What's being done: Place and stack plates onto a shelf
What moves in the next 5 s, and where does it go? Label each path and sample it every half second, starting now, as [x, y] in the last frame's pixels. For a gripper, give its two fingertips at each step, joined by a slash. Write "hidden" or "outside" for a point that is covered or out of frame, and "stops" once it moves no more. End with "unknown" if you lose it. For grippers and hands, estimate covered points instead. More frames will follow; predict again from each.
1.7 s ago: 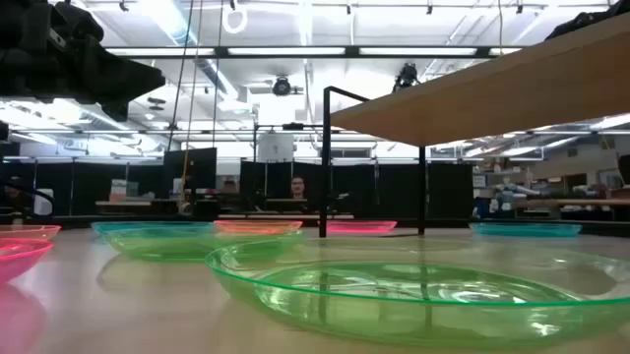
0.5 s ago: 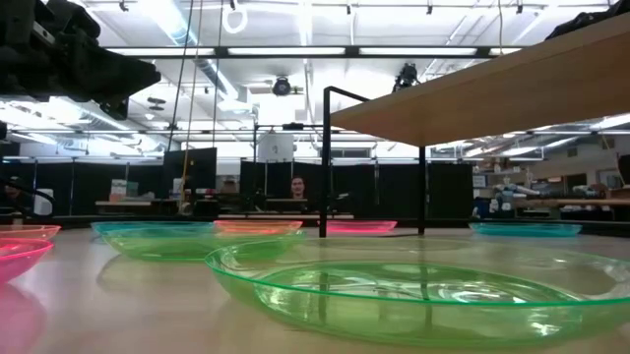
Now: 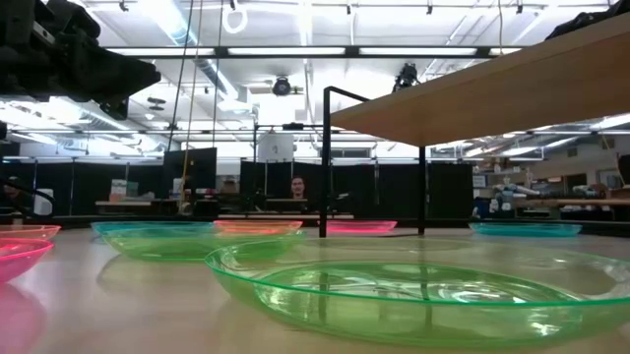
robot's right gripper: [486, 94]/[480, 101] [485, 86]/[480, 94] [484, 66]/[480, 75] [483, 66]/[490, 73] [480, 94]/[490, 98] [480, 156]/[489, 160] [486, 189]/[494, 191] [492, 213]/[498, 214] [494, 222]/[499, 223] [483, 219]/[486, 219] [477, 221]/[479, 219]

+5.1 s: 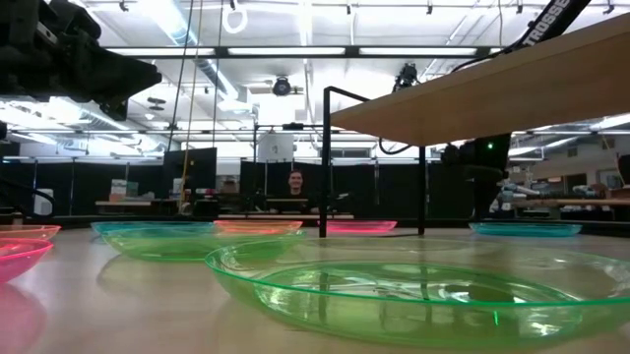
blue translucent plate: [526, 229] [526, 229] [526, 229] [524, 229] [522, 229] [504, 217] [503, 214] [504, 213] [506, 223] [500, 215] [487, 196]
robot's right gripper: [478, 221]/[479, 220] [483, 221]/[482, 220] [482, 223]/[480, 222] [479, 227]/[477, 225] [481, 228]/[478, 226] [481, 235]/[477, 233] [483, 231]/[483, 231] [483, 231]/[483, 231] [482, 220]/[482, 220] [481, 200]/[481, 200] [481, 166]/[481, 166]

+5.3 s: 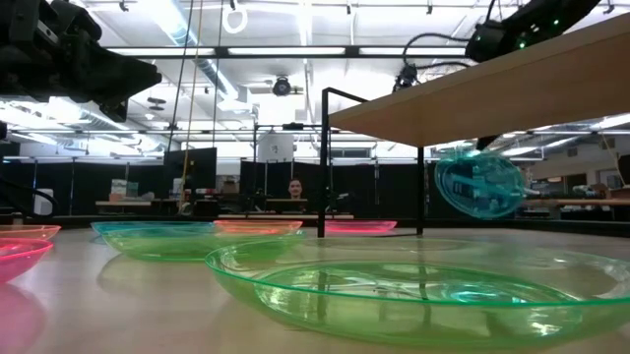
blue translucent plate: [479, 184] [462, 132] [455, 58] [471, 7] [474, 16] [459, 44] [445, 71] [439, 85] stops
robot's right gripper: [479, 151]/[479, 151] [468, 97]/[468, 97] [470, 42]/[470, 42] [470, 20]/[470, 20] [456, 36]/[456, 36] [447, 74]/[447, 74] [446, 88]/[446, 88] [440, 101]/[440, 101] [439, 100]/[439, 103] [441, 97]/[437, 107] [456, 86]/[451, 97]

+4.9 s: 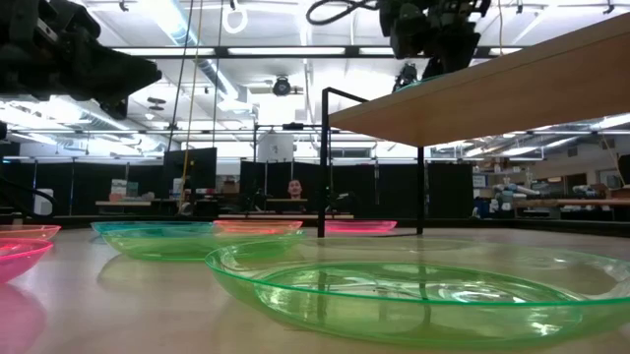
robot's left gripper: [162, 76]/[157, 69] [164, 64]/[160, 57] [173, 65]/[173, 57] [212, 67]/[215, 61] [233, 108]/[238, 103] [221, 169]/[227, 166] [214, 204]/[220, 202] [215, 209]/[222, 206] [215, 229]/[222, 226] [220, 227]/[220, 227] [227, 221]/[228, 221]
robot's right gripper: [456, 92]/[451, 103] [439, 66]/[433, 76] [440, 83]/[437, 89] [427, 78]/[426, 83] stops

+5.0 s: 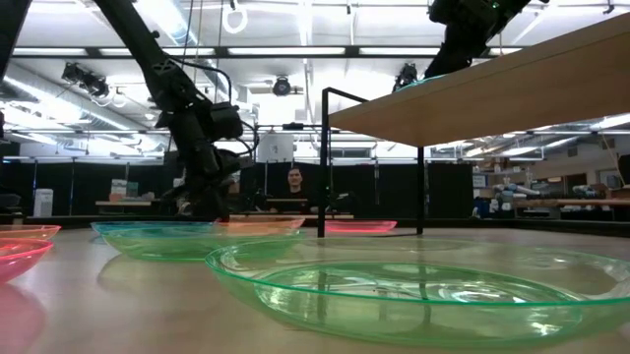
orange translucent plate: [259, 225] [292, 185] [326, 145] [355, 116] [355, 116] [355, 116] [355, 114] [356, 113] [358, 114] [382, 96] [409, 61]
robot's left gripper: [227, 221]/[228, 221] [262, 175]/[262, 175] [296, 142]/[296, 142] [324, 118]/[324, 118] [324, 117]/[324, 117] [324, 117]/[324, 117] [326, 114]/[326, 114] [329, 111]/[329, 111] [328, 112]/[331, 108] [326, 113]/[332, 107] [324, 118]/[330, 112]
robot's right gripper: [427, 78]/[426, 83] [427, 78]/[426, 83] [408, 67]/[413, 71] [401, 57]/[407, 63] [383, 75]/[389, 79] [380, 88]/[386, 92] [384, 92]/[387, 93] [385, 93]/[386, 93] [384, 91]/[384, 91] [400, 92]/[400, 92] [429, 53]/[430, 53]

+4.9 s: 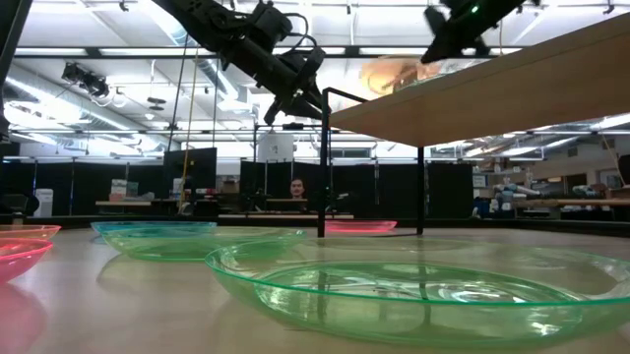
orange translucent plate: [398, 76] [454, 0] [513, 0] [559, 16] [605, 31] [620, 41] [620, 41] [623, 34] [626, 28] stops
robot's left gripper: [324, 117]/[330, 111] [323, 119]/[329, 113] [323, 119]/[329, 113] [323, 119]/[329, 113] [323, 119]/[329, 113] [323, 119]/[329, 113] [323, 119]/[329, 113] [323, 119]/[329, 113] [321, 122]/[328, 117] [322, 119]/[328, 112] [267, 117]/[271, 108]
robot's right gripper: [424, 63]/[424, 63] [461, 22]/[461, 23] [532, 17]/[533, 18] [580, 0]/[580, 1] outside outside outside outside outside [519, 38]/[519, 46] [489, 39]/[490, 46]

